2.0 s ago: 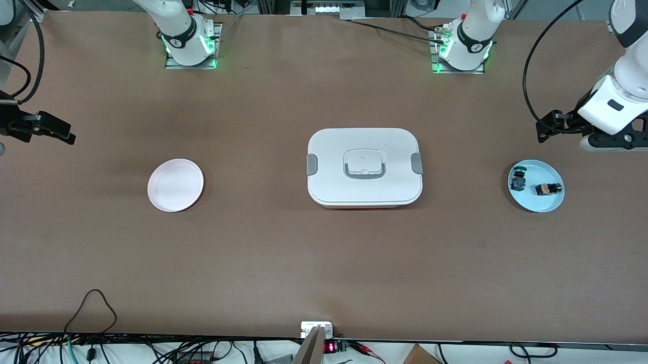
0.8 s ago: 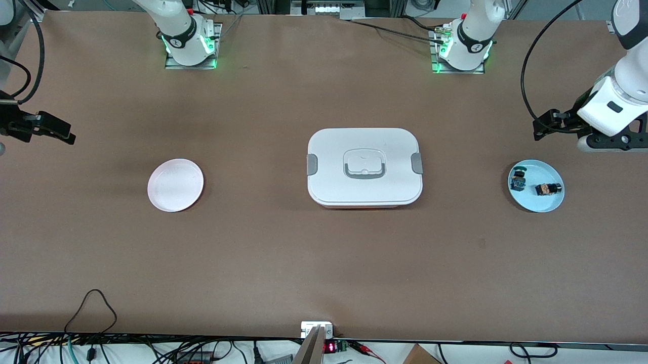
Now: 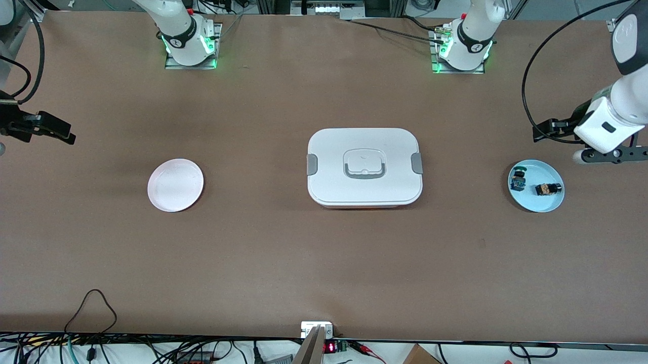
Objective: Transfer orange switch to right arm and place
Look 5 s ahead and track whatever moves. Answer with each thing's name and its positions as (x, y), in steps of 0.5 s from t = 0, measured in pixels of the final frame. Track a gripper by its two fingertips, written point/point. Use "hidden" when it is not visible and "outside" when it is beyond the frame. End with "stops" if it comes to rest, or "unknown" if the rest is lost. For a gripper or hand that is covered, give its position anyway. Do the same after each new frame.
orange and black switch: (549, 189) (549, 189) (549, 189) (549, 189) (549, 189) (550, 188) (548, 184) (526, 179) (478, 173) (399, 163) (330, 147)
robot's left gripper: (535, 139)/(573, 137) (562, 160)/(595, 158) (548, 185)/(577, 182) (541, 189)/(568, 187) (535, 189)/(560, 188) (537, 193)/(557, 191) (551, 187)/(573, 188) (529, 180)/(546, 189) (474, 164)/(481, 185) (396, 149)/(394, 176) (309, 136)/(312, 164)
robot's right gripper: (32, 138)/(72, 141) (33, 139)/(73, 141) (34, 138)/(74, 140) (34, 138)/(74, 140) (34, 138)/(74, 140) (35, 138)/(75, 140) (35, 138)/(75, 140) (35, 138)/(74, 140) (39, 138)/(79, 139) (94, 142)/(124, 138) (181, 132)/(188, 122)

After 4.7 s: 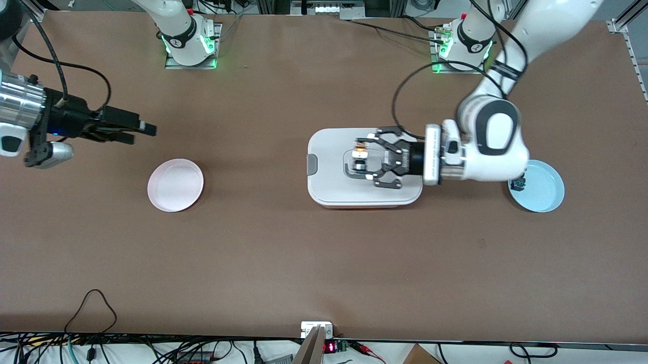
orange and black switch: (359, 158) (301, 136) (282, 127) (277, 123) (277, 123) (277, 123) (277, 123) (277, 126) (250, 141) (214, 148) (173, 160)
robot's left gripper: (356, 142)/(355, 170) (284, 122)/(288, 150) (270, 110)/(274, 137) (271, 111)/(275, 139) (271, 111)/(275, 139) (272, 112)/(276, 139) (271, 112)/(275, 140) (279, 111)/(284, 149) (313, 113)/(313, 153) (338, 113)/(337, 151) (383, 108)/(390, 142)
robot's right gripper: (134, 140)/(154, 132) (217, 133)/(219, 122) (259, 136)/(256, 124) (267, 129)/(265, 117) (276, 123)/(274, 110) (279, 120)/(278, 110) (281, 118)/(280, 112) (282, 118)/(281, 113) (255, 135)/(254, 130) (213, 144)/(217, 138) (162, 155)/(170, 146)

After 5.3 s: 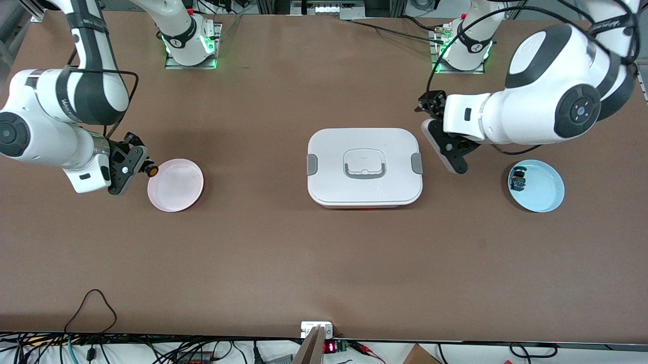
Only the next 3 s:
orange and black switch: (147, 168) (157, 180) (173, 180) stops
robot's left gripper: (419, 109)/(438, 138) (454, 112)/(488, 131) (513, 133)/(554, 144) (544, 136)/(587, 138) (538, 132)/(581, 134) stops
robot's right gripper: (137, 170)/(145, 158) (147, 185)/(152, 174) (165, 185)/(168, 175) (167, 189)/(170, 176) (140, 193)/(152, 165) (114, 179)/(143, 156) (101, 151)/(136, 147)

